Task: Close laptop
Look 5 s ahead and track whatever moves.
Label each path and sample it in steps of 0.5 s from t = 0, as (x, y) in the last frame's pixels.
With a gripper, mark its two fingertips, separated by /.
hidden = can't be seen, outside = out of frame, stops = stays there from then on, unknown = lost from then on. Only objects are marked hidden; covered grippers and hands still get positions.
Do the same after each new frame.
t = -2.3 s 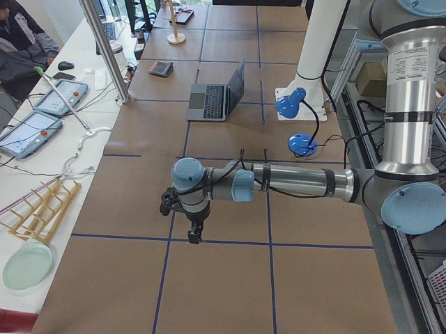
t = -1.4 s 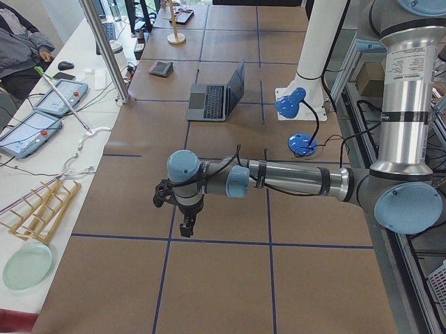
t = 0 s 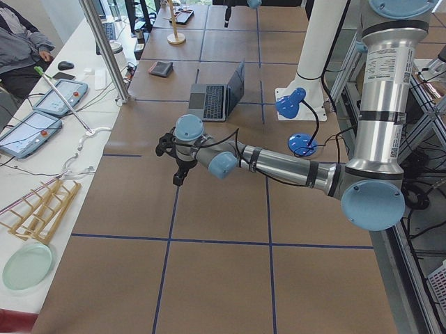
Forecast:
robot's left gripper: (187, 178)/(196, 160) (219, 154)/(224, 136) (241, 137)/(244, 120) (248, 117)/(249, 108) (246, 102)/(246, 102) (246, 99)/(246, 99) (247, 97)/(247, 97) (247, 96)/(247, 96) (245, 96)/(245, 95) (238, 96)/(238, 96) (227, 95)/(227, 95)
robot's right gripper: (227, 30)/(227, 28) (238, 46)/(239, 44) (250, 53)/(250, 52) (253, 60)/(253, 60) (251, 62)/(251, 62) (250, 62)/(250, 62) (249, 62)/(249, 62) (246, 61)/(246, 61) (241, 59)/(241, 59) (236, 60)/(236, 60) (230, 60)/(230, 60)

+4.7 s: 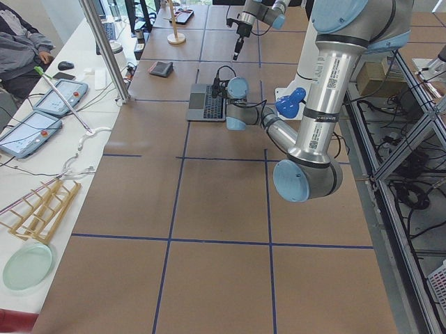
grey laptop: (214, 95) (212, 95) (209, 94) (208, 94) (208, 96) (208, 98) (208, 100) stops
robot's left gripper: (233, 95)/(233, 95) (224, 95)/(224, 95) (214, 96)/(214, 96) (209, 101)/(209, 101) (206, 104)/(206, 104) (200, 110)/(200, 110) (197, 117)/(197, 116) (197, 119)/(197, 114) (194, 125)/(194, 111) (179, 146)/(186, 132) (169, 189)/(178, 171)
robot's right gripper: (234, 59)/(234, 59) (226, 61)/(226, 61) (220, 61)/(220, 61) (212, 66)/(212, 66) (206, 72)/(206, 72) (202, 77)/(202, 77) (200, 81)/(200, 81) (197, 77)/(199, 75) (195, 66)/(199, 60) (198, 36)/(198, 29) (206, 11)/(204, 4)

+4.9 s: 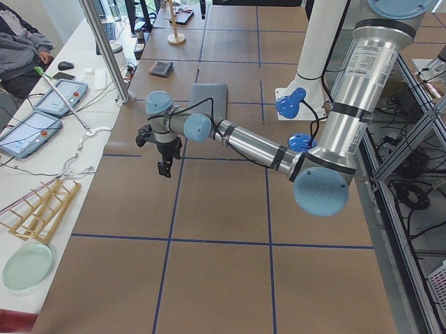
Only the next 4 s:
robot's left gripper: (169, 178)/(178, 161) (183, 216)/(191, 196) (200, 231)/(205, 207) (202, 239)/(210, 215) (202, 242)/(210, 218) (203, 242)/(210, 218) (202, 240)/(210, 216) stops
robot's right gripper: (203, 16)/(202, 9) (212, 5)/outside (215, 5)/outside (216, 5)/outside (216, 3)/outside stops

